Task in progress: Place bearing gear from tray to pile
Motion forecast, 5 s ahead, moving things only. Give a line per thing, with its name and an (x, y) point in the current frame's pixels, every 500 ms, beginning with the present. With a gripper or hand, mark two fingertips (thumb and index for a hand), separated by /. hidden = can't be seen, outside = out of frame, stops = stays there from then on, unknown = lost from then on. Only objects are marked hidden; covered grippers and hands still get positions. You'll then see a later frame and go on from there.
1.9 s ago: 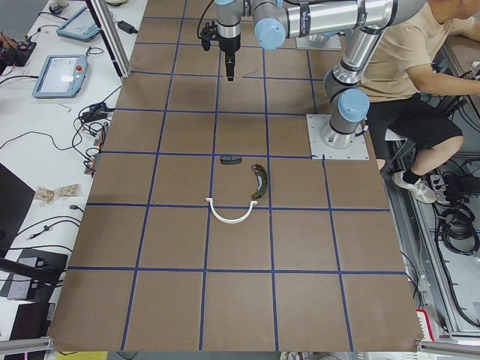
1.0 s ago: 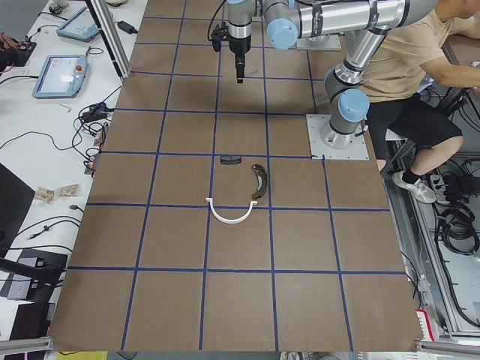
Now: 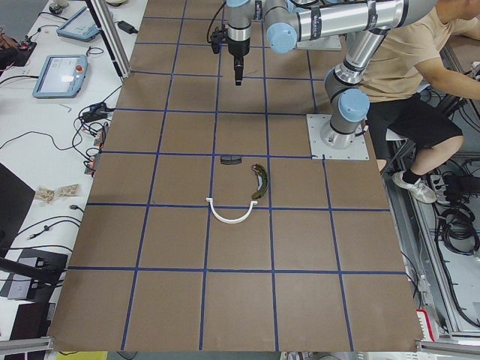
hand on the left: outside outside (478, 109)/(477, 115) (478, 106)/(476, 112) (478, 104)/(475, 110) (478, 103)/(475, 109) (478, 102)/(475, 109) (478, 99)/(475, 106) (478, 96)/(475, 103) (478, 92)/(475, 100) (477, 90)/(471, 98)
robot's right gripper: outside outside outside outside outside outside outside outside (221, 18)/(221, 16) (237, 57)/(238, 55) (241, 77)/(241, 74)

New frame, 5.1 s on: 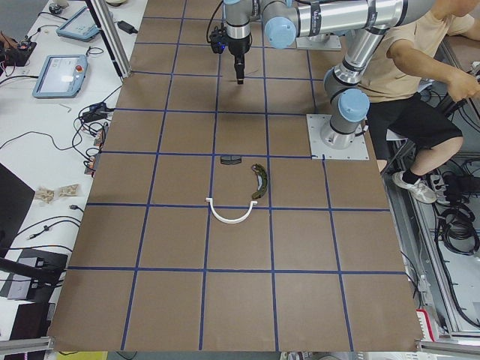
small black bearing gear: hidden (241, 81) (241, 81) (241, 81) (241, 81) (241, 81) (241, 81) (232, 84) (219, 90) (221, 115) (224, 140)
robot's left gripper: (241, 85)/(240, 70) (238, 87)/(237, 71) (234, 80)/(235, 66) (232, 81)/(235, 69) (235, 84)/(239, 72) (238, 85)/(242, 75) (240, 85)/(242, 81) (234, 81)/(236, 78) (220, 89)/(221, 86) (214, 123)/(214, 120) (220, 153)/(221, 148)
robot's right gripper: (240, 77)/(241, 75) (224, 53)/(226, 43) (217, 13)/(218, 3) outside outside outside outside outside outside outside outside

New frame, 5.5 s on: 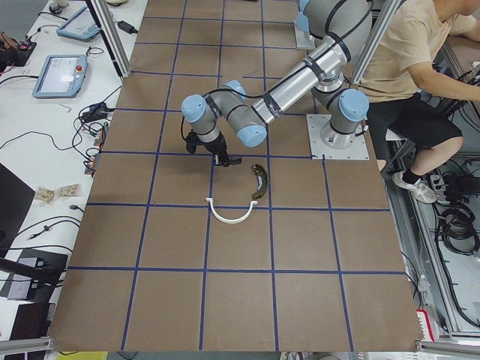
small black bearing gear: (226, 164) (230, 170) (233, 175) stops
small black bearing gear: hidden hidden (238, 63) (238, 79) hidden hidden hidden (237, 83) stops
hand on the left: outside outside outside (449, 110)/(445, 117) (414, 102)/(410, 111) (409, 106)/(405, 115) (409, 111)/(405, 120) (408, 115)/(405, 123) (408, 116)/(405, 124) (415, 114)/(412, 122) (414, 114)/(412, 121)
hand on the right: outside outside outside outside (439, 55)/(436, 63) (417, 76)/(413, 84) (392, 101)/(389, 107) (384, 110)/(381, 116) (396, 100)/(395, 107) stops
robot's left gripper: (229, 168)/(230, 164) (234, 173)/(234, 169) (235, 176)/(235, 172) (234, 179)/(234, 166) (218, 161)/(220, 144) (213, 115)/(216, 99) (221, 86)/(224, 73) (228, 86)/(230, 74) (234, 86)/(236, 75) (236, 88)/(238, 79) (237, 87)/(237, 82)
robot's right gripper: outside (226, 27)/(227, 25) (237, 62)/(238, 59) (237, 80)/(239, 78) (230, 72)/(233, 65) (216, 31)/(218, 21) outside outside outside stops

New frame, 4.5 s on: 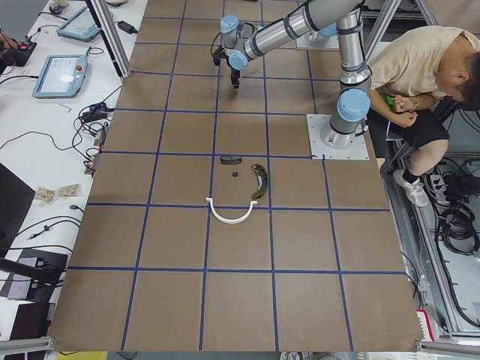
small black bearing gear: (236, 85) (235, 84) (232, 84) (218, 102) (221, 131) (225, 160) (228, 182) (231, 181) (234, 180) stops
robot's left gripper: (236, 88)/(238, 79) (237, 87)/(237, 82) (232, 85)/(232, 82) (220, 102)/(220, 98) (218, 146)/(218, 141) (226, 173)/(226, 169) (232, 183)/(233, 178) (235, 181)/(235, 176) (236, 180)/(236, 175) (236, 182)/(236, 174) (229, 184)/(231, 165)

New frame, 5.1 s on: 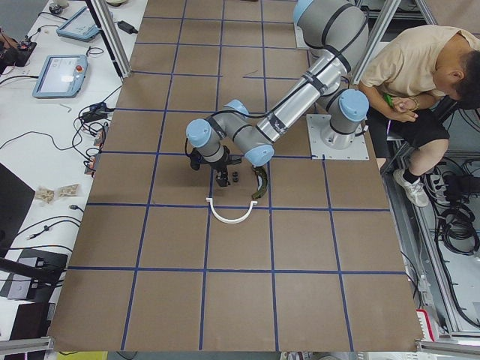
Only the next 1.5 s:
hand on the left: (417, 115)/(414, 121) (408, 121)/(405, 128) (400, 126)/(397, 135) (398, 129)/(397, 139)
hand on the right: (393, 101)/(395, 109) (391, 110)/(392, 117) (389, 118)/(389, 126) (390, 122)/(390, 131)
robot's left gripper: (228, 183)/(229, 163) (216, 154)/(218, 136) (213, 105)/(217, 89) (224, 75)/(229, 60)

